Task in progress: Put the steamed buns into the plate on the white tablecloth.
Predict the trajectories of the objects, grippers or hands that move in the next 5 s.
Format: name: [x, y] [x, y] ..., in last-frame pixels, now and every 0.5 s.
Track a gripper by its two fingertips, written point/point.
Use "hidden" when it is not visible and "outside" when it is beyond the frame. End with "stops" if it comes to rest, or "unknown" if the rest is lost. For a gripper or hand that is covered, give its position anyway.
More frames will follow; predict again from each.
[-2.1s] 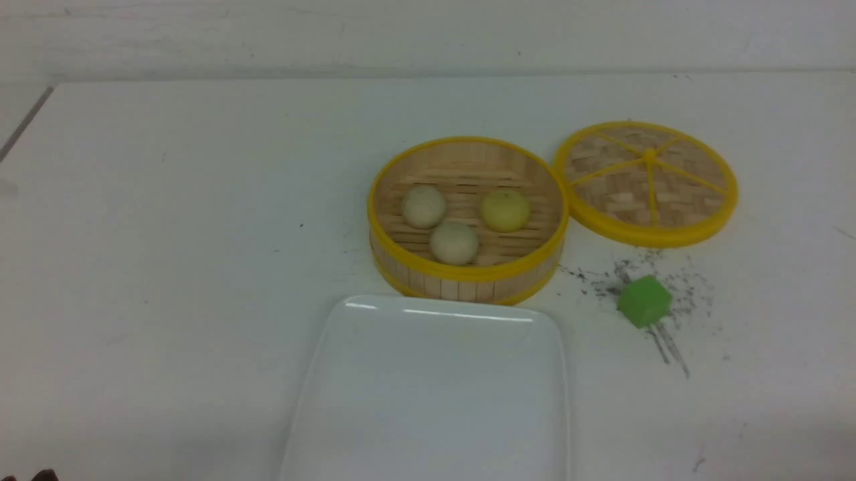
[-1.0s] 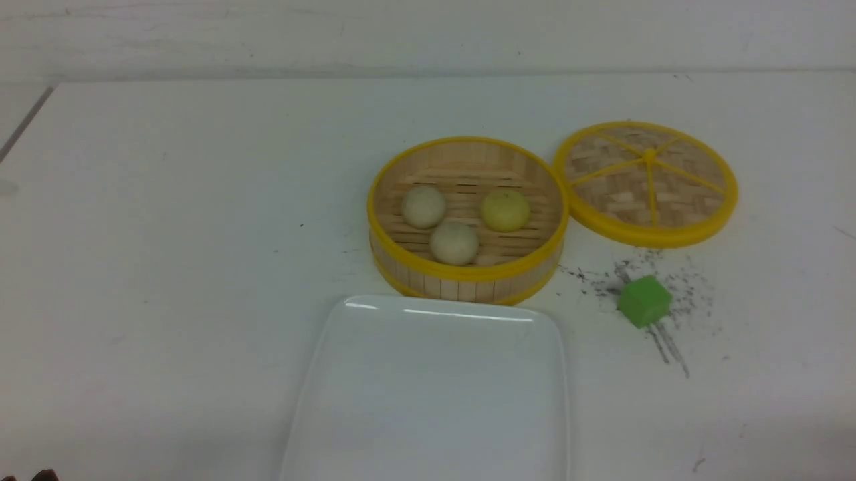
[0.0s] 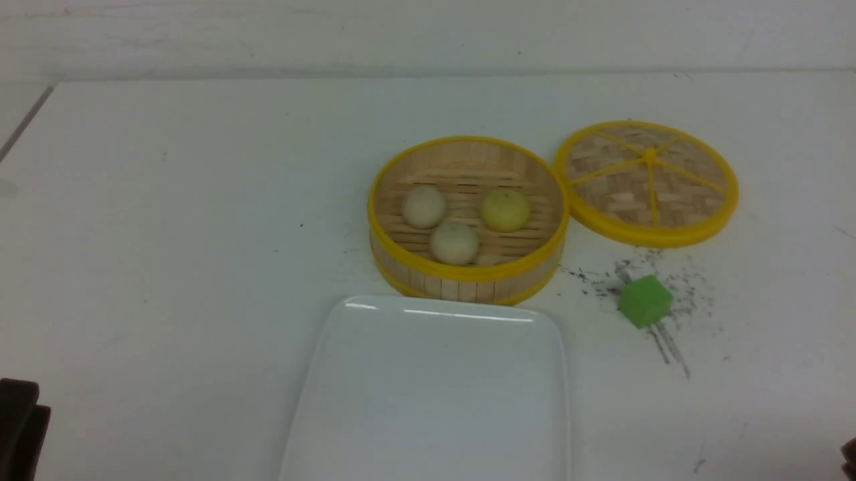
yellow steamed bun: [506, 210] [506, 210] [506, 210] [504, 212] [502, 214] [518, 199] [564, 143] [590, 267] [528, 409] [504, 416] [509, 413]
robot's left gripper: [25, 410]/[14, 389] outside [149, 467]/[150, 467] [160, 442]/[163, 441] [159, 438]/[165, 435] [158, 420]/[166, 416] [157, 419]/[167, 415] [156, 421]/[168, 415] [155, 424]/[169, 418] [154, 425]/[170, 417] [149, 385]/[170, 375]
robot's right gripper: [853, 450]/[854, 468] outside [732, 381]/[735, 382] [563, 255]/[576, 251] [491, 205]/[526, 195] [503, 209]/[505, 209] [555, 137]/[558, 137] [576, 279]/[579, 278] [509, 403]/[512, 401] [467, 425]/[513, 395] [702, 297]/[723, 283]

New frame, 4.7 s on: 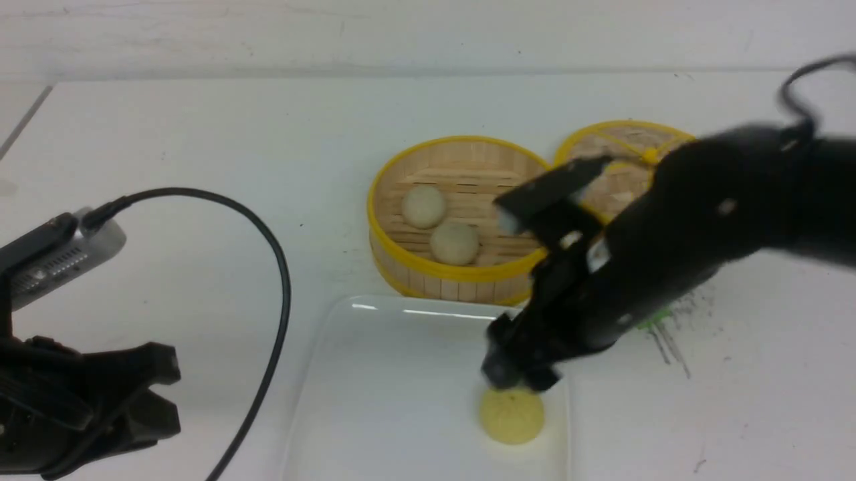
white steamed bun: [455, 243] [455, 243] [455, 243] [454, 243] [441, 215] [392, 130] [389, 251] [385, 371] [384, 395] stops
white steamed bun: [424, 206] [424, 206] [424, 206] [424, 206] [424, 206] [424, 206] [424, 206] [424, 206] [424, 206] [448, 117] [436, 42]
robot's left gripper: [153, 425]/[171, 417] [163, 339]/[191, 328] [387, 222]/[432, 215] [441, 221]/[482, 224] [456, 231]/[458, 232] [367, 139]/[371, 139] [363, 353]/[385, 355] [384, 232]/[432, 234] [406, 180]/[446, 184] [438, 192]/[441, 192] outside
robot's right gripper: [484, 378]/[535, 342] outside outside outside outside outside outside outside outside outside outside

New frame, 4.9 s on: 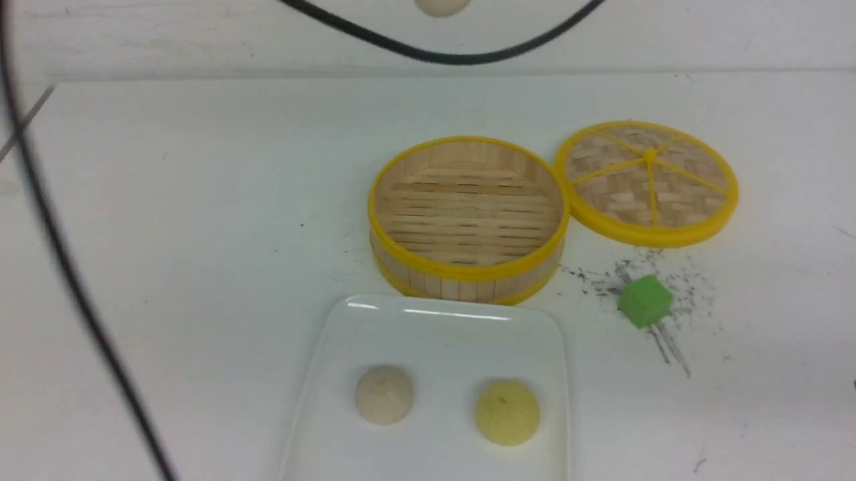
white steamed bun: [443, 0] [393, 311] [369, 478] stops
robot's left gripper: outside [356, 437]/[360, 438] [365, 456]/[379, 459] [356, 390]/[417, 401] [360, 362]/[404, 372] [381, 367]/[382, 367] [377, 360]/[377, 360] [340, 305]/[340, 305] [89, 226]/[89, 227] [243, 291]/[244, 292] [227, 309]/[229, 310]
robot's right gripper: outside outside [854, 388]/outside outside outside outside outside outside outside stops

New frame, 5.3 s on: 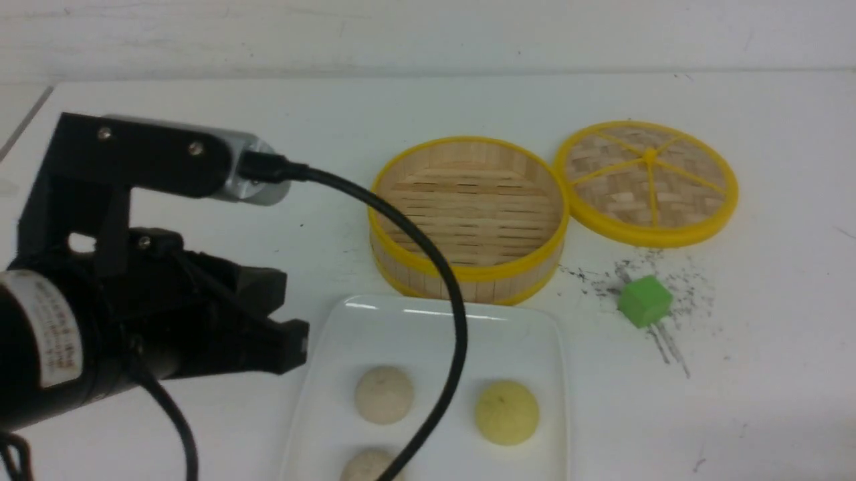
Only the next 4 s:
robot's left gripper: [269, 284]/[271, 285] [289, 280]/[294, 281] [111, 323]/[118, 324] [9, 459]/[17, 457] outside outside outside stops

